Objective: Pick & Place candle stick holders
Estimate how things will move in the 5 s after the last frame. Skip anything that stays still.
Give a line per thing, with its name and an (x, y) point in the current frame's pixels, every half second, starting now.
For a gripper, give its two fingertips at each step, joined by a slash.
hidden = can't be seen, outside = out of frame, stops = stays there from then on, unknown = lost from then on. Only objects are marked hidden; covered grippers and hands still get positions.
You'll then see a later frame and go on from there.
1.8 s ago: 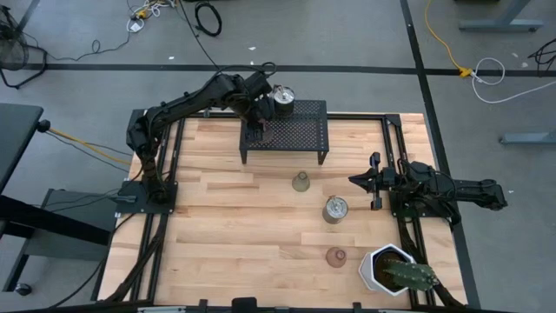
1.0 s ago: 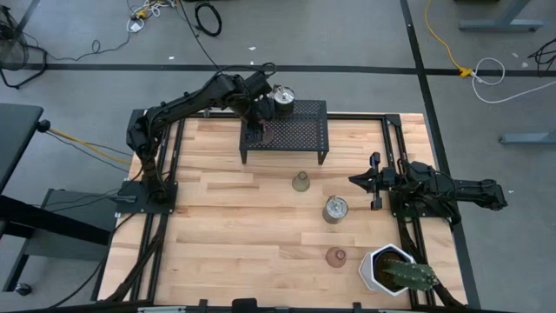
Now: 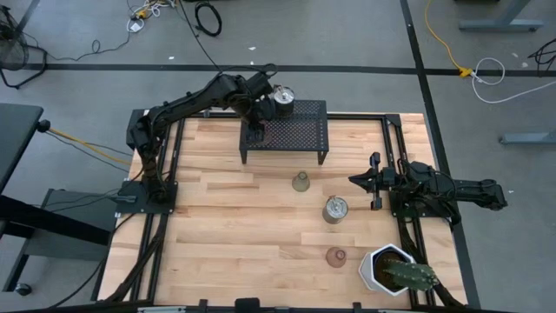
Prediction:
robot's left gripper: (264, 125)/(265, 134) (265, 125)/(266, 134) (265, 123)/(265, 133) (265, 122)/(266, 133) (265, 121)/(266, 133) (265, 119)/(266, 134) (264, 117)/(266, 135) (264, 116)/(266, 136) (262, 114)/(265, 134) (257, 112)/(260, 133) (255, 113)/(257, 129)

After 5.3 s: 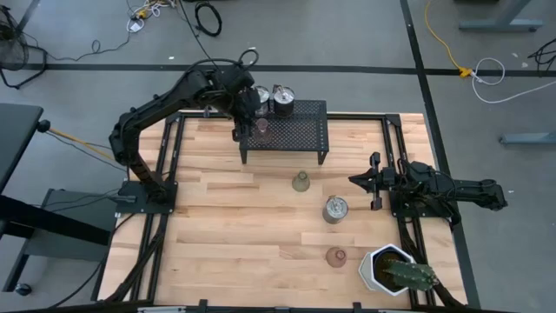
robot's left gripper: (254, 115)/(255, 126) (254, 117)/(255, 122) (255, 119)/(255, 119) (255, 119)/(255, 119) (259, 125)/(259, 125) (263, 137)/(263, 137) (266, 152)/(266, 152) (264, 173)/(264, 173) (262, 184)/(262, 184) (266, 190)/(266, 190) (269, 195)/(269, 195)

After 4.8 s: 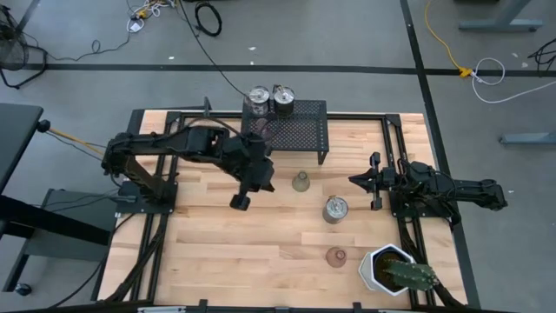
robot's left gripper: (272, 190)/(272, 190) (264, 194)/(264, 194) (254, 187)/(254, 187) (244, 182)/(244, 182) (238, 174)/(238, 174) (230, 174)/(230, 174) (226, 179)/(226, 179) (226, 187)/(226, 187) (222, 189)/(222, 189) (220, 189)/(220, 189) (218, 189)/(218, 189)

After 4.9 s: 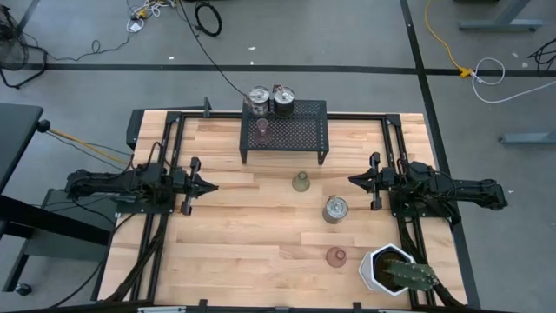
robot's right gripper: (349, 180)/(349, 179) (349, 180)/(349, 179) (349, 180)/(349, 178) (349, 180)/(349, 179) (349, 180)/(349, 179) (349, 180)/(349, 179) (349, 180)/(349, 179) (349, 180)/(349, 178) (349, 179)/(349, 178) (356, 173)/(356, 171) (369, 163)/(369, 161)

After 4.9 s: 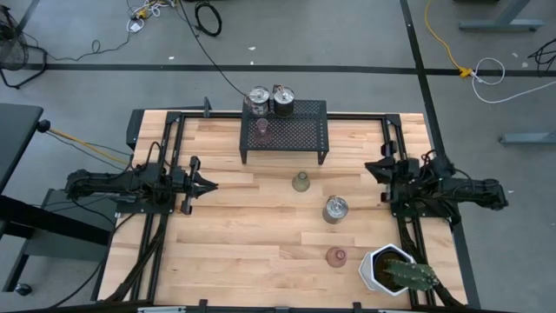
robot's right gripper: (365, 166)/(365, 164) (375, 153)/(375, 152) (377, 148)/(377, 147) (382, 134)/(381, 132) (392, 120)/(391, 118) (407, 102)/(406, 100) (413, 98)/(413, 96) (402, 104)/(402, 103) (399, 104)/(399, 103) (395, 106)/(395, 104) (376, 119)/(376, 117)

